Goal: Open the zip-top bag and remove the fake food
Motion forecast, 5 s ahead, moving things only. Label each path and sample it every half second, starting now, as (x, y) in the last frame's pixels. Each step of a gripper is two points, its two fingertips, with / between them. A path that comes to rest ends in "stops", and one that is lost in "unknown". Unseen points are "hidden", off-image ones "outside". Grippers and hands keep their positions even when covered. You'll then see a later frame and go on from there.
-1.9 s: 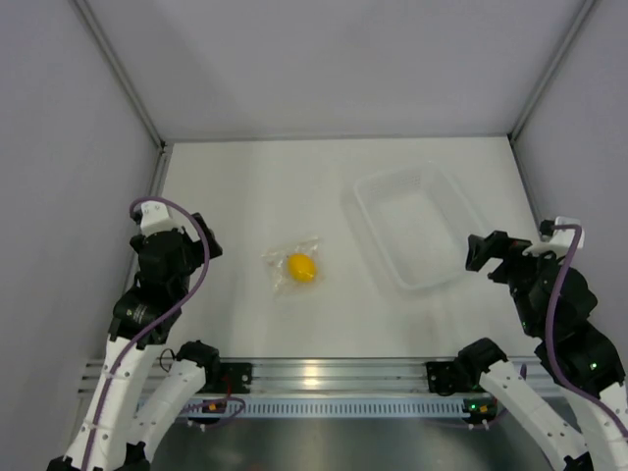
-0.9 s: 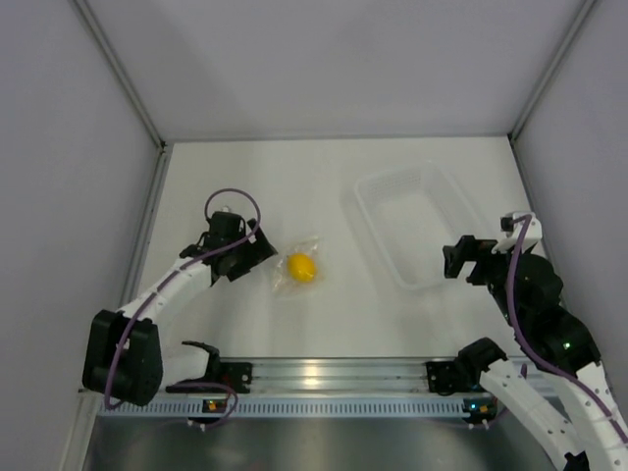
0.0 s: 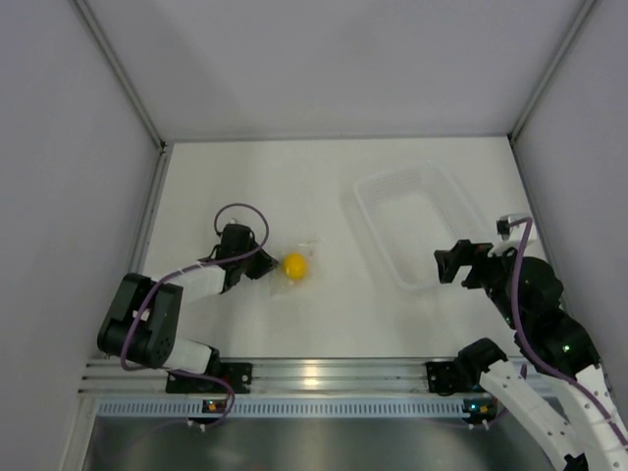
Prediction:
clear zip-top bag: (293, 266) (304, 262) (340, 272) (352, 281) (352, 287) (351, 291) (350, 294) stops
yellow fake lemon: (294, 266) (306, 270) (338, 280) (350, 293) (350, 298) (348, 303) (349, 305) (348, 303) (349, 304) (345, 302) (343, 302)
robot's left gripper: (276, 264)/(277, 262) (292, 250)/(292, 250) (337, 260)/(337, 260) (351, 276)/(351, 276) (341, 264)/(349, 288) (335, 252)/(341, 273) (347, 259)/(348, 270) (347, 267)/(347, 272) (349, 270)/(349, 270) (349, 275)/(349, 275) (349, 277)/(349, 277)
robot's right gripper: (437, 251)/(475, 248) (422, 253)/(458, 249) (383, 276)/(400, 263) (365, 287)/(372, 275) (361, 291)/(361, 290) (364, 294)/(364, 293) (368, 297)/(368, 296) (367, 295)/(367, 295) (366, 296)/(367, 289) (362, 277)/(363, 268) (351, 273)/(351, 265)

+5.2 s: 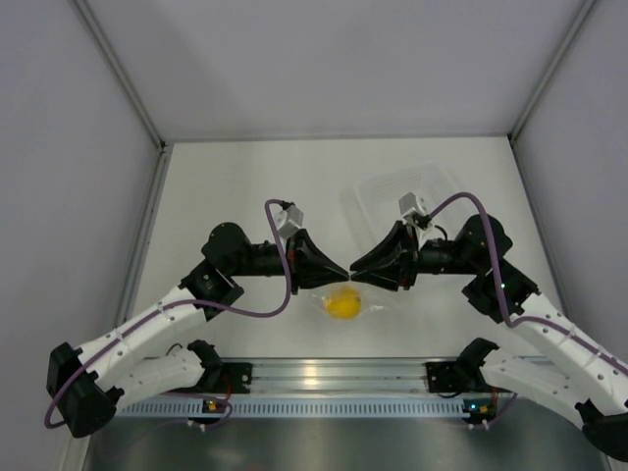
clear zip-top bag: (348, 298) (351, 338) (364, 377) (365, 377) (364, 377) (362, 375) (353, 337) (340, 284) (319, 264) (326, 275) (324, 272)
yellow fake lemon: (342, 302) (342, 336) (352, 360) (353, 361) (351, 361) (349, 365) (335, 329) (321, 290) (303, 264) (311, 273) (309, 271)
robot's left gripper: (349, 276)/(349, 276) (349, 272)/(349, 272) (348, 270)/(353, 286) (366, 315)/(380, 348) (377, 329)/(387, 366) (375, 351)/(375, 351) (360, 305)/(360, 305) (335, 261)/(335, 261) (319, 241)/(319, 241) (328, 249)/(328, 249) (327, 243)/(327, 243)
robot's right gripper: (351, 275)/(350, 267) (350, 274)/(351, 268) (384, 244)/(394, 235) (409, 240)/(425, 235) (418, 241)/(436, 236) (422, 244)/(440, 238) (424, 244)/(441, 239) (397, 260)/(411, 249) (378, 281)/(389, 261) (343, 265)/(351, 255) (329, 261)/(330, 261)

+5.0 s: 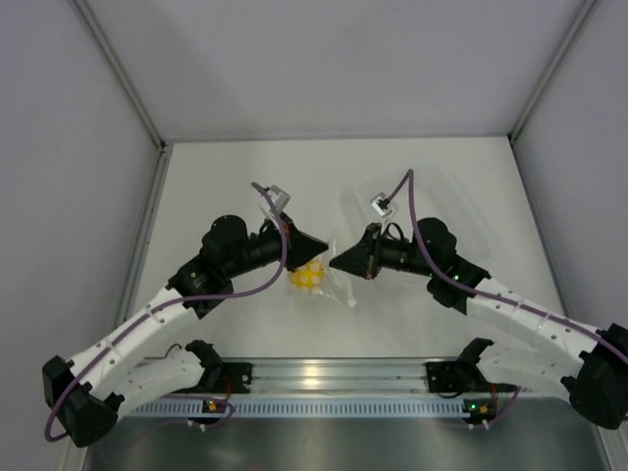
clear zip-top bag: (323, 274) (336, 245) (343, 224) (338, 228) (335, 229) (331, 234) (328, 253) (329, 262) (339, 285) (333, 294) (332, 285)
yellow fake lemon: (307, 273) (329, 249) (340, 232) (335, 236) (332, 237) (328, 243) (328, 261) (327, 269) (338, 288) (332, 302) (328, 292)
robot's left gripper: (327, 244)/(327, 244) (302, 222)/(329, 239) (304, 246)/(328, 275) (311, 241)/(335, 271) (319, 241)/(333, 255) (322, 243)/(324, 244) (321, 245)/(321, 245) (318, 245)/(318, 245) (337, 277)/(337, 277) (334, 271)/(336, 279) (333, 267)/(333, 267)
robot's right gripper: (330, 262)/(330, 262) (338, 233)/(339, 233) (349, 211)/(349, 211) (343, 216)/(343, 217) (340, 216)/(340, 216) (336, 218)/(337, 218) (327, 211)/(334, 222) (339, 232)/(346, 219) (347, 275)/(345, 254) (341, 271)/(340, 270) (340, 268)/(340, 267)

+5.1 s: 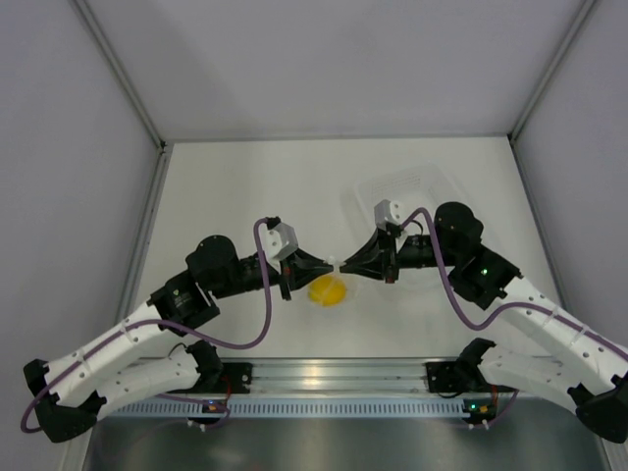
clear zip-top bag: (332, 284) (338, 290) (341, 290) (340, 288) (342, 290) (338, 282) (324, 263) (316, 251) (326, 265) (332, 275) (332, 275)
yellow fake lemon: (327, 289) (330, 296) (330, 295) (329, 293) (331, 296) (328, 288) (317, 271) (305, 259) (318, 273) (325, 284) (325, 283)
robot's left gripper: (333, 267)/(333, 267) (336, 274)/(336, 274) (337, 274)/(337, 274) (336, 272)/(336, 272) (336, 272)/(336, 272) (332, 262)/(332, 262) (304, 228)/(304, 228) (299, 230)/(299, 230) (316, 250)/(316, 250) (322, 258)/(322, 258) (323, 258)/(323, 258)
robot's right gripper: (340, 268)/(340, 267) (341, 270)/(340, 260) (333, 269)/(332, 261) (332, 268)/(331, 259) (330, 268)/(329, 257) (331, 260)/(331, 259) (347, 255)/(347, 253) (348, 263)/(350, 254) (351, 253)/(355, 242) (344, 257)/(348, 246) (349, 253)/(352, 242)

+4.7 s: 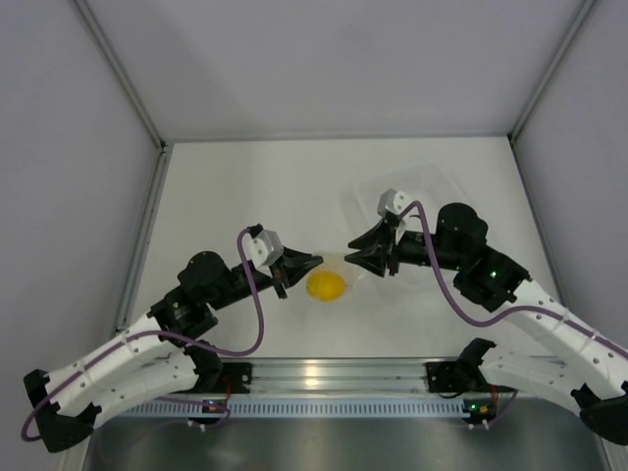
clear zip-top bag: (333, 276) (331, 275) (329, 275) (324, 270) (317, 253) (328, 246) (320, 245) (311, 245) (303, 245) (308, 253) (317, 248)
yellow fake lemon: (326, 285) (324, 282) (322, 283) (318, 279) (315, 263) (328, 254) (317, 253) (305, 252) (293, 251) (300, 260) (314, 256)
robot's left gripper: (322, 258)/(322, 258) (323, 259)/(323, 259) (324, 261)/(324, 261) (319, 240)/(319, 240) (286, 213)/(307, 218) (298, 235)/(318, 236) (314, 239)/(322, 238) (313, 240)/(313, 240) (296, 233)/(296, 233) (309, 247)/(309, 247) (312, 240)/(312, 240)
robot's right gripper: (345, 256)/(348, 245) (349, 251)/(353, 240) (343, 259)/(346, 248) (332, 253)/(332, 253) (319, 243)/(319, 242) (326, 235)/(326, 235) (325, 236)/(326, 236) (328, 233)/(329, 233) (334, 238)/(335, 237) (339, 245)/(341, 245) (338, 234)/(342, 234)

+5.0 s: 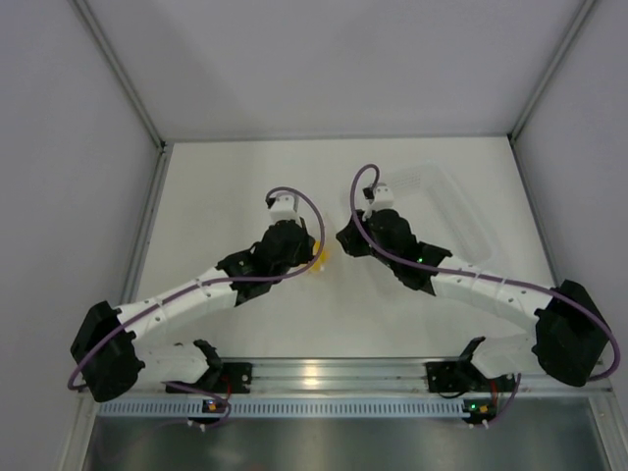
clear zip-top bag: (318, 247) (331, 245) (314, 258) (307, 266) (305, 268) (307, 270) (323, 268) (325, 267) (325, 269) (327, 270) (330, 272)
yellow fake lemon: (315, 255) (329, 252) (307, 263) (296, 271) (293, 275) (297, 278) (322, 273) (323, 271) (324, 272) (326, 273) (329, 275)
robot's left gripper: (312, 240)/(312, 240) (324, 236)/(324, 236) (316, 254)/(316, 254) (308, 252)/(308, 252) (319, 244)/(319, 244) (311, 246)/(311, 246) (311, 251)/(311, 251) (298, 274)/(298, 274) (302, 270)/(302, 270) stops
robot's right gripper: (338, 234)/(342, 234) (330, 231)/(332, 231) (327, 247)/(328, 246) (324, 251)/(325, 250) (313, 246)/(315, 246) (318, 253)/(319, 253) (340, 238)/(341, 238) (332, 254)/(333, 253) (321, 262)/(326, 259) (316, 260)/(321, 258) (317, 263)/(321, 261)

